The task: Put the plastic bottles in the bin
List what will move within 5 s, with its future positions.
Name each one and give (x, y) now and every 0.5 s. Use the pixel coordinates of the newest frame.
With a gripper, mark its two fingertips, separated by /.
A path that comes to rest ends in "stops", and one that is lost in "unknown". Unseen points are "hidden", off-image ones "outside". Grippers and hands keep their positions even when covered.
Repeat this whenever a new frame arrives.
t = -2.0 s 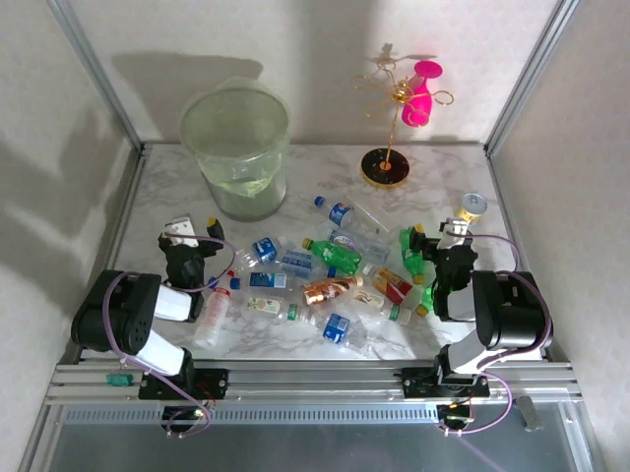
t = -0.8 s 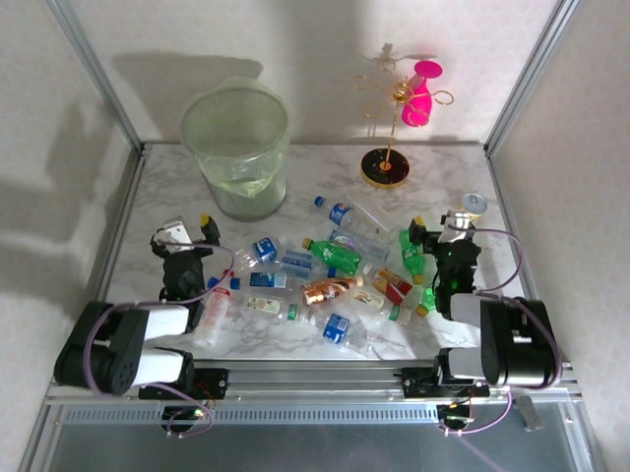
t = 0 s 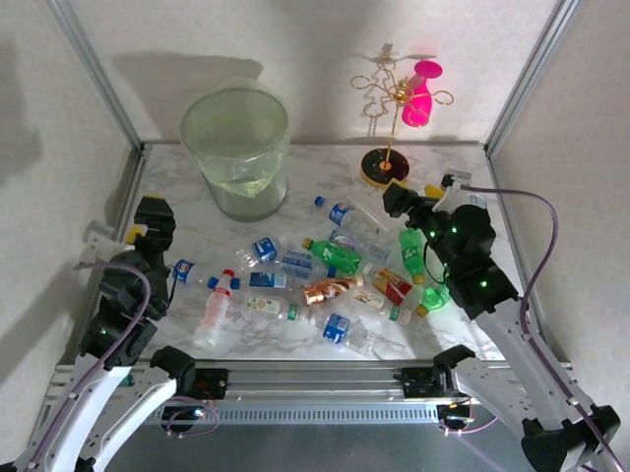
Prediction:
clear bottle with blue cap and label: (183, 270) (183, 270) (183, 270) (182, 270) (178, 270) (162, 242) (159, 183) (194, 109) (223, 133) hidden hidden
robot's left gripper: (137, 225)/(150, 195) (176, 261)/(201, 232) (173, 284)/(196, 255) (177, 288)/(194, 263) (178, 282)/(188, 266) (161, 251)/(169, 234) (157, 179)/(169, 163) (200, 98)/(217, 88) (229, 125)/(245, 118) (235, 141)/(253, 131) (234, 144)/(254, 133)
robot's right gripper: (391, 182)/(423, 188) (373, 226)/(402, 237) (371, 230)/(402, 242) (359, 233)/(388, 242) (350, 228)/(380, 232) (353, 220)/(382, 224) (357, 208)/(387, 210) (350, 203)/(380, 204) stops

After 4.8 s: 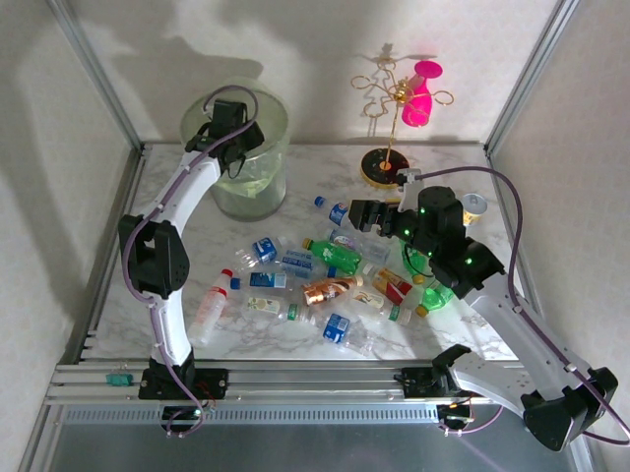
clear bottle with red cap: (209, 310) (209, 310) (209, 310) (209, 310) (209, 310) (213, 309) (218, 308) (218, 305) (213, 279) (216, 222) (220, 152)
robot's left gripper: (233, 144)/(254, 133) (232, 139)/(253, 127) (228, 145)/(254, 135) (216, 209)/(242, 201) (194, 279)/(220, 265) (197, 306)/(217, 290) (202, 311)/(222, 295) (206, 307)/(219, 296) (200, 277)/(213, 265) (206, 212)/(221, 206) (213, 133)/(230, 126)
robot's right gripper: (353, 203)/(384, 202) (354, 204)/(385, 204) (351, 209)/(381, 208) (345, 216)/(374, 214) (345, 217)/(374, 215) (345, 218)/(374, 217) (344, 218)/(373, 217) (346, 218)/(375, 218) (348, 217)/(377, 217) (339, 221)/(366, 220) (328, 198)/(352, 191)

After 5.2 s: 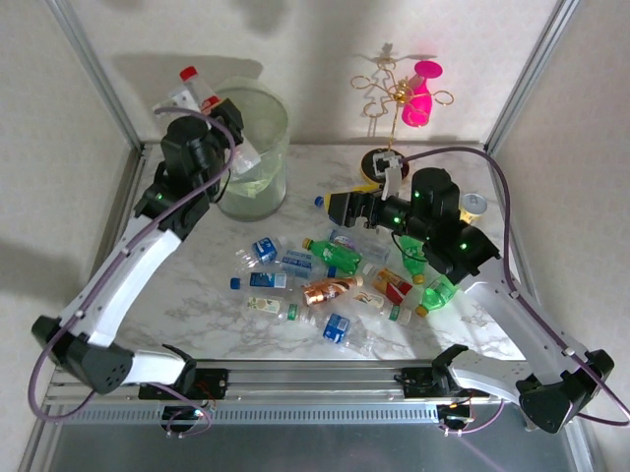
clear bottle with red cap: (220, 123) (222, 92) (238, 119) (243, 133) hidden hidden hidden hidden hidden hidden hidden
green bottle with yellow cap: (412, 254) (412, 254) (412, 254) (412, 254) (412, 254) (412, 254) (412, 254) (412, 254) (412, 254) (413, 250) (417, 232)
robot's left gripper: (208, 111)/(225, 102) (207, 85)/(224, 76) (231, 114)/(247, 108) (235, 130)/(254, 122) (231, 136)/(253, 125) (219, 121)/(242, 106) (252, 160)/(278, 154) (285, 207)/(311, 209) (289, 216)/(316, 222) stops
robot's right gripper: (326, 198)/(351, 192) (331, 202)/(358, 196) (330, 203)/(359, 197) (331, 202)/(360, 197) (336, 201)/(365, 196) (338, 199)/(368, 196) (342, 213)/(375, 213) (382, 225)/(414, 234) (395, 235)/(425, 245) (401, 244)/(424, 255) (405, 241)/(423, 249)

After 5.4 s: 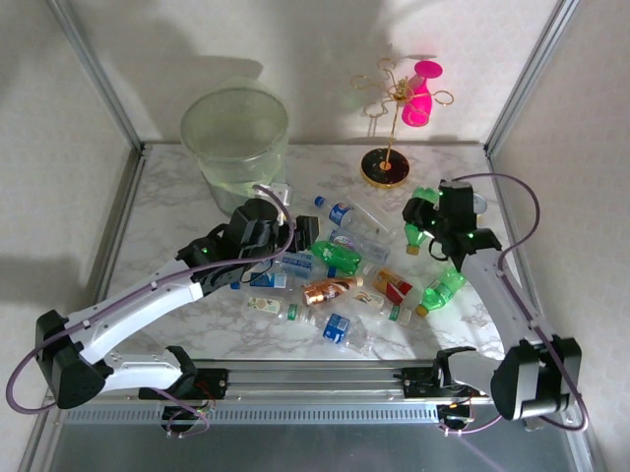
green bottle with yellow cap: (419, 218) (386, 200) (363, 186) (361, 185) (362, 185) (331, 162) (235, 87) (241, 107) (242, 116) (242, 121) hidden
robot's left gripper: (287, 214)/(314, 219) (319, 215)/(343, 222) (354, 226)/(368, 233) (365, 229)/(370, 231) (365, 229)/(370, 233) (335, 201)/(342, 203) (263, 126)/(271, 120) (268, 133)/(272, 124) (267, 130)/(271, 121) (267, 139)/(271, 127) (265, 149)/(270, 128)
robot's right gripper: (411, 209)/(428, 217) (373, 183)/(385, 189) (356, 175)/(362, 179) (354, 175)/(359, 179) (357, 177)/(362, 181) (361, 176)/(379, 182) (373, 179)/(400, 188) (375, 182)/(404, 191) stops

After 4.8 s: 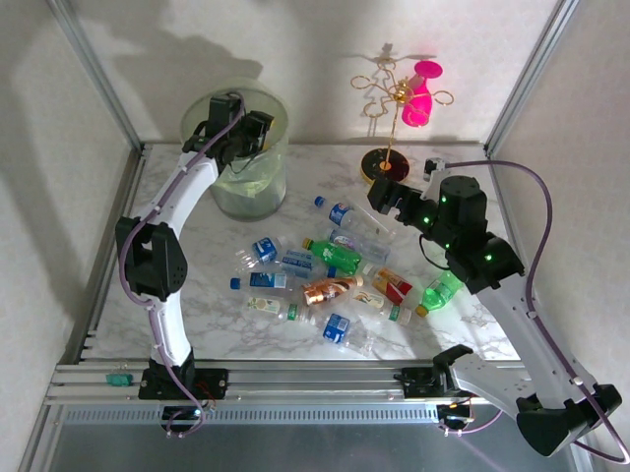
green bottle with yellow cap: (442, 289) (442, 289) (442, 289) (443, 288) (446, 280) (450, 272) (414, 226) (375, 203) (358, 198) (352, 200) (346, 199)
robot's left gripper: (267, 145)/(272, 125) (256, 137)/(261, 115) (253, 144)/(269, 132) (282, 198)/(302, 196) (294, 212)/(313, 211) (301, 212)/(320, 212) (308, 204)/(328, 205) (333, 213)/(350, 216) (350, 215)/(361, 221) stops
robot's right gripper: (373, 186)/(403, 195) (376, 186)/(408, 196) (421, 220)/(450, 247) (434, 265)/(459, 293) (433, 277)/(452, 301) (446, 271)/(458, 288) (412, 214)/(424, 225) (368, 194)/(374, 198) (354, 191)/(356, 193) (349, 194)/(349, 195) (345, 199)/(345, 197)

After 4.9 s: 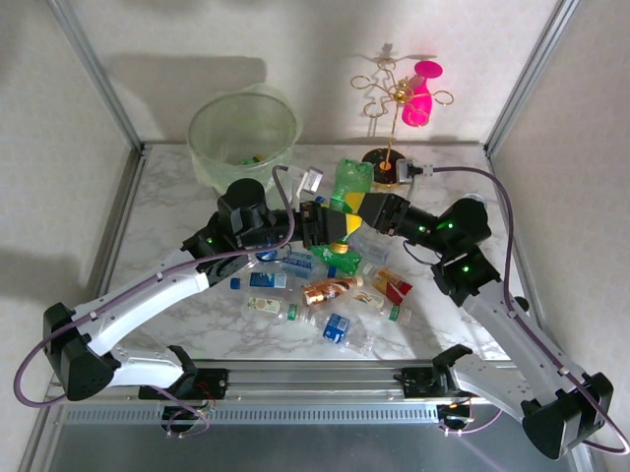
green bottle with yellow cap: (348, 202) (337, 191) (252, 106) (248, 112) (249, 123) hidden hidden hidden (258, 161) stops
robot's left gripper: (353, 217)/(359, 221) (337, 204)/(347, 208) (252, 121)/(269, 115) (246, 129)/(262, 120) (250, 149)/(266, 141) (247, 150)/(267, 139) (240, 140)/(262, 126) (247, 152)/(270, 142) (245, 200)/(268, 199) (251, 217)/(275, 218) (251, 214)/(275, 215)
robot's right gripper: (345, 198)/(346, 197) (351, 189)/(365, 191) (377, 187)/(398, 187) (379, 192)/(403, 194) (376, 196)/(401, 198) (374, 197)/(399, 200) (376, 198)/(401, 200) (371, 207)/(401, 212) (355, 225)/(385, 227) (345, 193)/(376, 192) (349, 200)/(377, 197)

